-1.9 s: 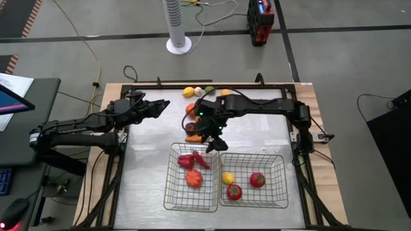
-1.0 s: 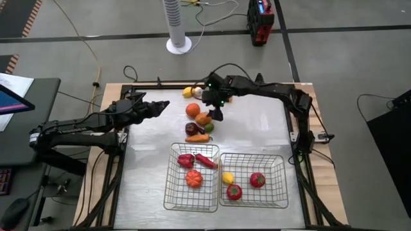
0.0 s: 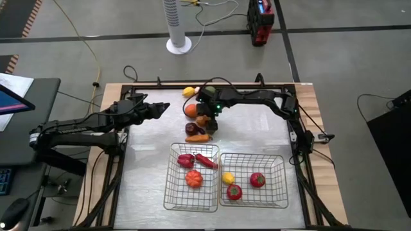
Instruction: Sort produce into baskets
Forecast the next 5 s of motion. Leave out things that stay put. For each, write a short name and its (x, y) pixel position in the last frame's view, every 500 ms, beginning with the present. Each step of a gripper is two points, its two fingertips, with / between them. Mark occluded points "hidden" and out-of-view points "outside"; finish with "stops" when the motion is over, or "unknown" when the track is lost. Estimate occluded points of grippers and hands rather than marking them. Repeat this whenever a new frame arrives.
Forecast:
brown potato: (203, 120) (202, 138) (202, 157) (201, 171) (202, 176) stops
green lime: (209, 128) hidden hidden (209, 128) (211, 129) (215, 131) (216, 132) hidden (222, 147) (229, 158) (237, 171)
small orange pumpkin: (194, 178) (194, 178) (194, 178) (186, 180) stops
robot's left gripper: (163, 103)/(169, 103) (162, 101)/(168, 101) (161, 101)/(168, 101) (162, 101)/(168, 101) (162, 102)/(168, 102) (162, 102)/(168, 103) (161, 102)/(168, 102) (161, 102)/(168, 102) (162, 102)/(169, 103) (162, 102)/(169, 103) (179, 108)/(185, 111)
robot's right gripper: (206, 125)/(206, 114) (201, 126)/(200, 114) (204, 150)/(199, 136) (205, 140)/(201, 126) (210, 131)/(209, 117) (211, 136)/(210, 124) (214, 133)/(213, 125) (201, 135)/(198, 127) (216, 150)/(211, 144) (238, 163)/(233, 156) (251, 173)/(249, 162)

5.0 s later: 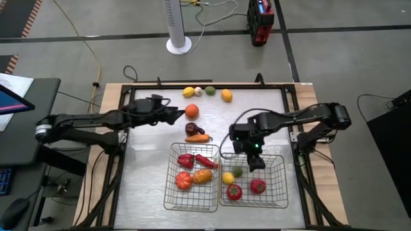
round orange: (191, 111) (191, 111) (191, 111) (191, 111) (193, 110) (204, 113) (217, 124) (227, 141) (239, 169) (261, 177) (264, 175)
red tomato: (258, 186) (258, 189) (258, 190) (258, 190) (258, 190) (258, 190) (258, 190) (258, 190) (258, 190) (263, 193) (264, 192)
robot's left gripper: (179, 108)/(185, 111) (189, 113)/(199, 118) (188, 106)/(197, 113) (189, 104)/(195, 112) (189, 107)/(194, 116) (195, 107)/(199, 114) (217, 123)/(220, 132) (225, 142)/(230, 151) (226, 139)/(232, 150) (199, 121)/(208, 129) (189, 116)/(198, 125)
robot's right gripper: (251, 173)/(249, 162) (244, 156)/(246, 142) (231, 145)/(236, 133) (229, 139)/(236, 128) (229, 139)/(236, 128) (233, 138)/(240, 127) (247, 127)/(254, 116) (256, 129)/(261, 117) (254, 133)/(259, 120) (253, 130)/(259, 118) (250, 127)/(256, 115)

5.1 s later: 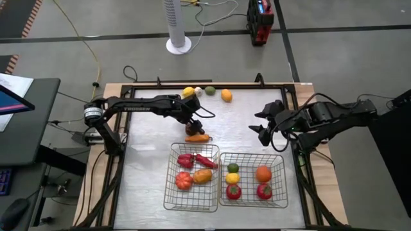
round dark red fruit: (191, 129) (191, 129) (191, 129) (192, 127) (212, 137) (231, 147) (230, 153) (229, 160) (248, 170) (248, 172) (247, 173)
robot's left gripper: (190, 116)/(199, 126) (186, 119)/(195, 129) (185, 121)/(193, 130) (186, 122)/(192, 128) (215, 119)/(220, 125) (228, 145)/(230, 155) (228, 147)/(230, 156) (228, 146)/(229, 156) (209, 125)/(213, 135) (199, 119)/(199, 130) (202, 122)/(199, 133)
robot's right gripper: (249, 127)/(255, 115) (246, 132)/(252, 120) (247, 135)/(252, 122) (246, 133)/(252, 120) (246, 133)/(252, 120) (247, 134)/(251, 121) (247, 135)/(251, 122) (245, 132)/(249, 119) (242, 126)/(248, 114) (236, 122)/(243, 112) (230, 124)/(237, 114)

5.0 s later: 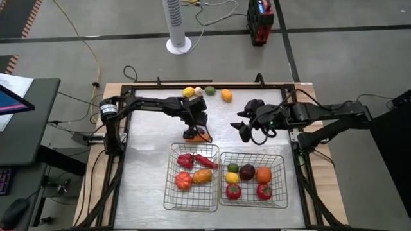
small purple eggplant: (200, 130) (200, 130) (200, 129) (208, 129) (218, 140) (213, 160) (196, 164) stops
robot's left gripper: (202, 122)/(199, 133) (201, 126)/(198, 133) (197, 126)/(197, 126) (198, 126)/(198, 126) (220, 141)/(220, 141) (211, 170)/(211, 170) (191, 172)/(194, 176) (184, 148)/(187, 154) (170, 148)/(171, 150) (170, 150)/(169, 150) (165, 170)/(165, 170)
robot's right gripper: (230, 124)/(237, 114) (230, 124)/(237, 114) (230, 125)/(237, 115) (236, 122)/(242, 112) (239, 120)/(244, 109) (239, 129)/(242, 117) (240, 133)/(242, 120) (239, 131)/(242, 119) stops

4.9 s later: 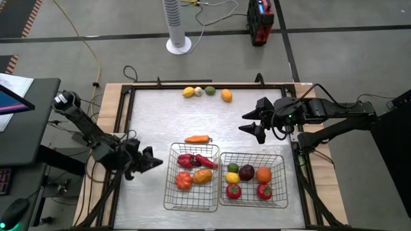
robot's left gripper: (162, 163)/(162, 163) (190, 187)/(190, 187) (210, 169)/(210, 169) (204, 129)/(204, 129) (202, 131)/(205, 135) (201, 130)/(202, 137) (197, 133)/(197, 140) (197, 128)/(195, 136) (198, 123)/(194, 127) (198, 135)/(194, 137) (198, 139)/(194, 141)

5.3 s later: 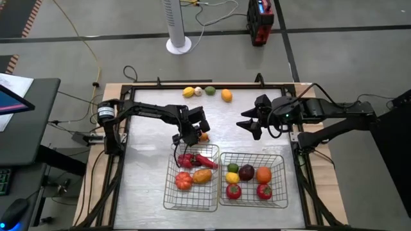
orange carrot: (198, 136) (200, 130) (201, 126) (201, 127) (200, 127) (204, 124) (209, 125) (204, 144) (199, 163) stops
robot's left gripper: (199, 141)/(196, 143) (198, 129)/(195, 132) (201, 122)/(199, 126) (201, 117)/(197, 123) (200, 122)/(195, 130) (200, 123)/(198, 126) (210, 131)/(208, 135) (192, 156)/(191, 161) (196, 147)/(195, 157) (191, 134)/(191, 139) (188, 109)/(190, 113)
robot's right gripper: (236, 124)/(241, 114) (235, 125)/(240, 115) (235, 125)/(240, 116) (235, 125)/(240, 116) (235, 124)/(240, 116) (235, 125)/(240, 116) (240, 123)/(244, 113) (241, 124)/(244, 113) (234, 122)/(239, 113) (221, 110)/(228, 103) (218, 101)/(227, 96)

